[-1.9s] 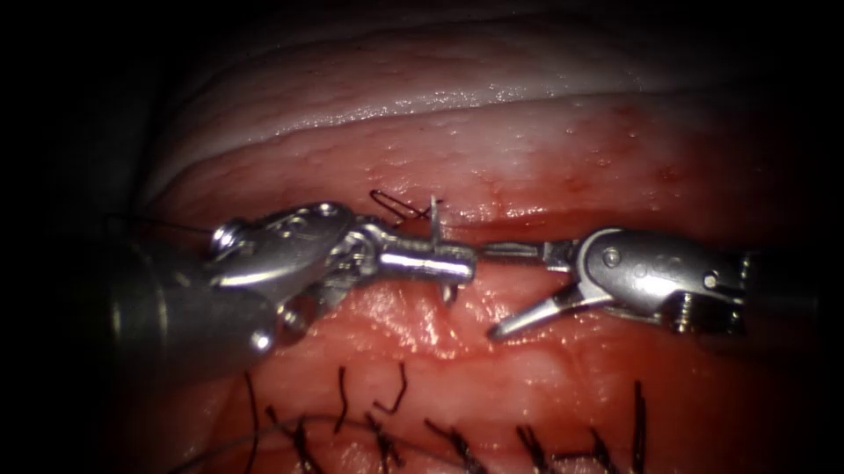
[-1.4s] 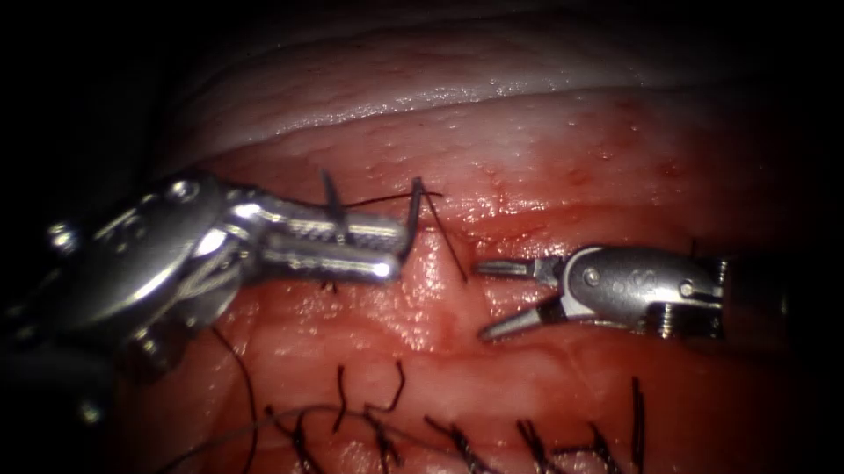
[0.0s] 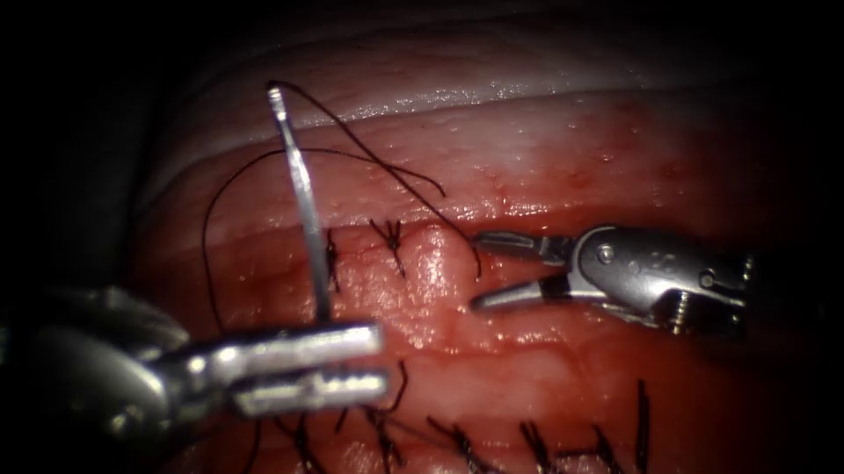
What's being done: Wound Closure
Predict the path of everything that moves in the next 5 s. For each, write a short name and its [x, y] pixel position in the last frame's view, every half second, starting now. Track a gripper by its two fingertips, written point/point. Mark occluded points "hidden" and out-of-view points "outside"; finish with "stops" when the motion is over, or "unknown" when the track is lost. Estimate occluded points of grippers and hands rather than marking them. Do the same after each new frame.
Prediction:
curved metal suture needle: [303, 221] [317, 253] [329, 296] [319, 347] [223, 273] [171, 223] [143, 202] [75, 176] [58, 158] [61, 152] [53, 147]
long black suture thread: [323, 250] [340, 254] [358, 271] [369, 325] [336, 307] [322, 312] [332, 336] [331, 330] [328, 330] [357, 343] [409, 346]
left gripper: [381, 340]/[386, 384] [388, 365]/[392, 408] [401, 403]/[402, 436] [405, 456]/[405, 460] [286, 365]/[288, 392] [221, 298]/[223, 338] [190, 270]/[192, 308] [120, 241]/[123, 278] [108, 215]/[111, 251] [111, 206]/[115, 241] [102, 200]/[106, 235]
right gripper: [475, 238]/[471, 305] [483, 294]/[481, 332] [497, 366]/[497, 377] [522, 451]/[522, 453] [495, 337]/[495, 346] [494, 351]/[494, 359] [506, 425]/[513, 467] [488, 300]/[498, 397] [493, 283]/[493, 341] [501, 353]/[502, 380] [495, 302]/[497, 352]

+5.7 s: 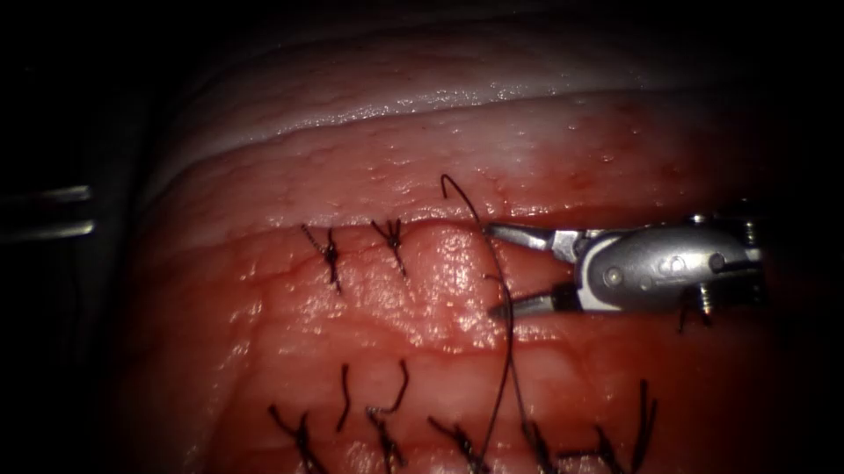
curved metal suture needle: [41, 141] [44, 140] [49, 140] [66, 141] [74, 141] [114, 135] [152, 125] [187, 107] [227, 83] [267, 60] [294, 49]
long black suture thread: [481, 349] [502, 349] [473, 296] [459, 287] [462, 283] [441, 287] [431, 292] [426, 297] [401, 299] [377, 302] [361, 300]
short black thread fragment: [645, 409] [642, 413] [504, 114] [473, 57] [472, 65] [472, 65] [471, 71] [468, 89] [465, 109] [462, 130] [460, 142]
left gripper: [90, 192]/[94, 226] [95, 192]/[99, 226] [100, 191]/[103, 225] [115, 191]/[120, 225] [124, 191]/[129, 225] [163, 180]/[167, 214] [200, 164]/[204, 195] [240, 139]/[243, 166] [286, 113]/[290, 137] [331, 86]/[337, 107] [362, 72]/[368, 92]
right gripper: [485, 229]/[489, 313] [513, 320]/[513, 337] outside outside [501, 352]/[525, 459] [487, 303]/[496, 353] [476, 314]/[476, 329] [489, 371]/[487, 399] [534, 359]/[527, 419] [578, 347]/[567, 440] [572, 308]/[561, 401]

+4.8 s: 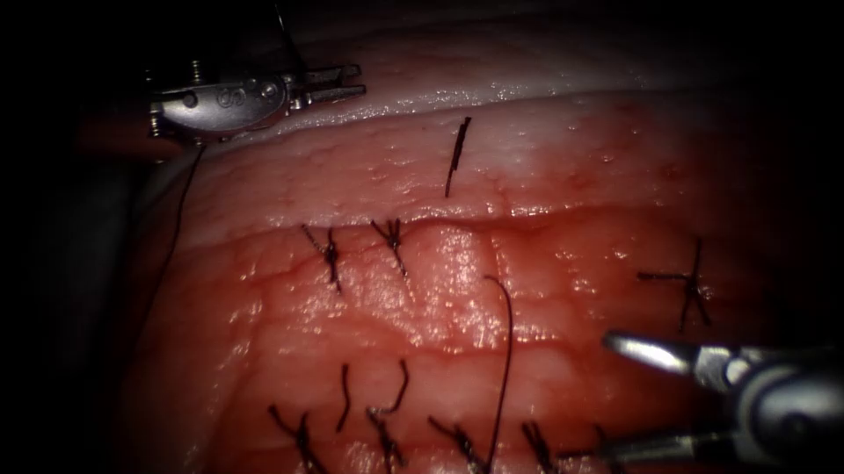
curved metal suture needle: [291, 46] [299, 54] [306, 63] [305, 65] [304, 66] [309, 68] [325, 71] [349, 79] [374, 87] stops
long black suture thread: [363, 303] [360, 297] [357, 291] [356, 290] [356, 287] [356, 283] [356, 282] [351, 270] [343, 257] stops
short black thread fragment: [460, 142] [460, 142] [460, 142] [444, 128] [444, 110] [454, 93] [456, 82] [487, 61] [561, 60] [606, 87] [606, 101]
left gripper: [359, 70]/[365, 90] [367, 76]/[373, 95] [376, 82]/[381, 100] [375, 84]/[379, 102] [375, 86]/[379, 104] [380, 89]/[384, 107] [394, 93]/[399, 112] [396, 82]/[409, 123] [378, 47]/[410, 140] [361, 30]/[405, 146] [369, 38]/[410, 144]
right gripper: [605, 340]/[591, 452] [523, 260]/[517, 325] [440, 180]/[443, 198] [415, 162]/[418, 168] [415, 149]/[417, 155] [422, 133]/[423, 139] [421, 123]/[422, 130] [453, 91]/[439, 113] [535, 76]/[503, 122] [592, 104]/[571, 145] [608, 102]/[598, 135]

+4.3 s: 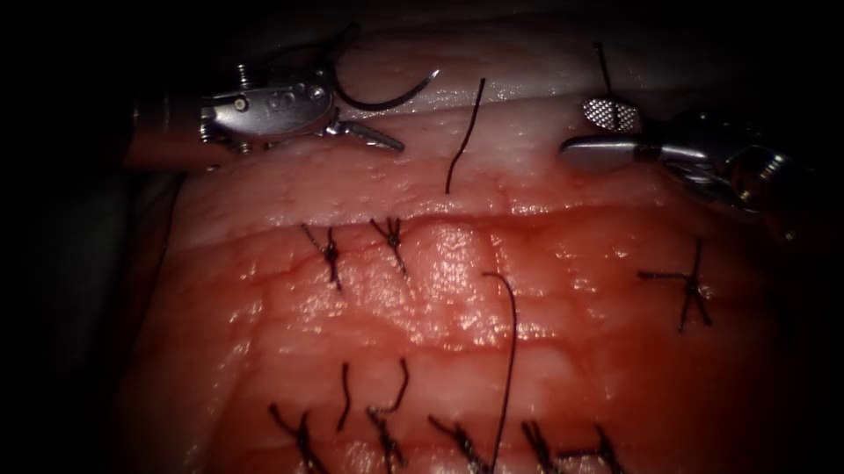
short black thread fragment: [607, 82] [606, 95] [606, 109] [605, 122] [582, 144] [558, 166] [540, 175] [533, 173] stops
left gripper: [357, 26]/[404, 147] [366, 35]/[408, 145] [374, 43]/[412, 142] [382, 51]/[417, 140] [382, 52]/[416, 140] [382, 54]/[415, 140] [390, 62]/[416, 132] [398, 69]/[419, 126] [401, 82]/[419, 139] [422, 140]/[433, 198] [475, 248]/[469, 308]
right gripper: [585, 105]/[561, 149] [601, 103]/[587, 139] [617, 101]/[614, 129] [633, 99]/[641, 120] [638, 104]/[643, 131] [644, 110]/[645, 143] [713, 91]/[659, 151] [712, 84]/[695, 118] [657, 127]/[652, 170] [612, 182]/[611, 248] [577, 234]/[581, 325]

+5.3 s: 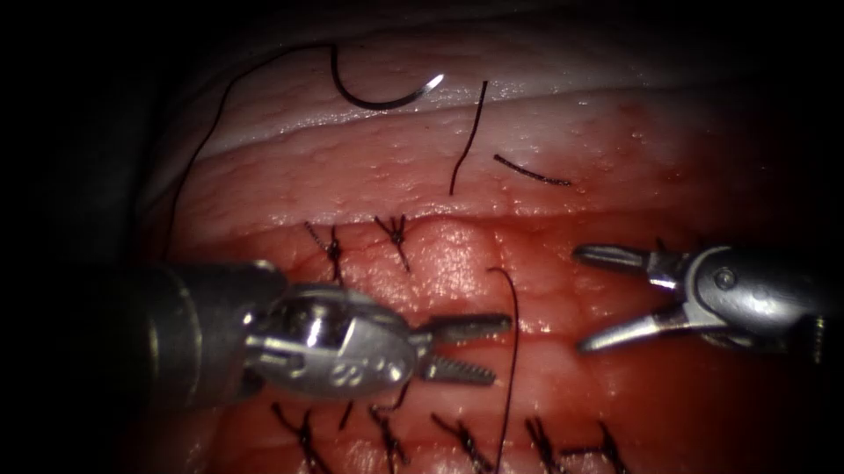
long black suture thread: [340, 257] [339, 256] [338, 256] [335, 254] [333, 253] [336, 252] [334, 249] [333, 247] stops
left gripper: [510, 323]/[494, 378] [518, 335]/[506, 373] [525, 348]/[518, 369] [524, 335]/[519, 349] [520, 296]/[510, 333] [526, 248]/[489, 373] [510, 315]/[479, 419] [494, 383]/[470, 465] [462, 413]/[440, 472] [432, 434]/[413, 472] [414, 422]/[409, 438]
right gripper: [574, 253]/[579, 346] [576, 254]/[583, 347] [579, 255]/[587, 348] [536, 240]/[546, 331] [477, 229]/[489, 303] [484, 262]/[484, 277] [496, 230]/[496, 244] [508, 199]/[508, 212] [509, 192]/[509, 205] [508, 191]/[508, 204] [510, 198]/[510, 211]

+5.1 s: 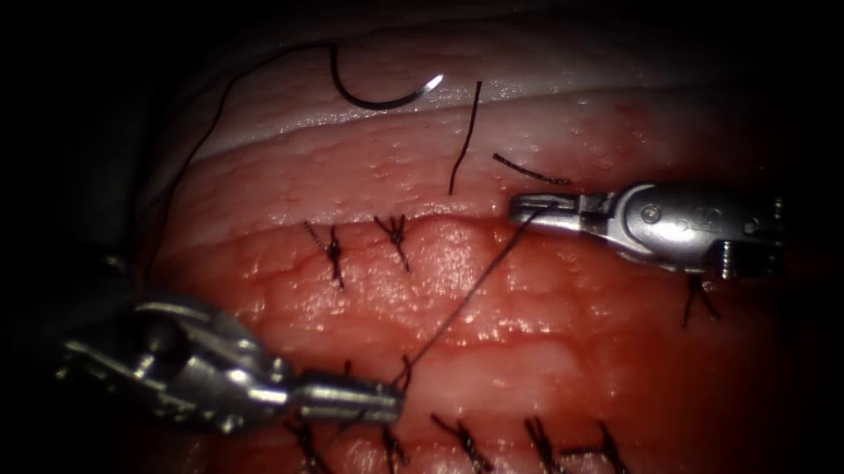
long black suture thread: [324, 242] [303, 211] [303, 211] [311, 215] [322, 220] [329, 225] [333, 233] [336, 240] stops
left gripper: [402, 395]/[398, 412] [291, 259]/[291, 282] [299, 259]/[299, 283] [341, 206]/[341, 229] [365, 159]/[366, 180] [389, 161]/[390, 179] [420, 192]/[421, 209] [451, 222]/[451, 240] [472, 225]/[472, 243] [473, 208]/[473, 225] [446, 161]/[446, 176]
right gripper: [512, 203]/[512, 217] [592, 204]/[593, 305] [564, 149]/[564, 163] [448, 165]/[449, 178] [398, 171]/[399, 186] [409, 155]/[411, 190] [432, 129]/[433, 195] [455, 103]/[456, 200] [436, 139]/[447, 221] [415, 177]/[430, 244] [391, 217]/[400, 272]

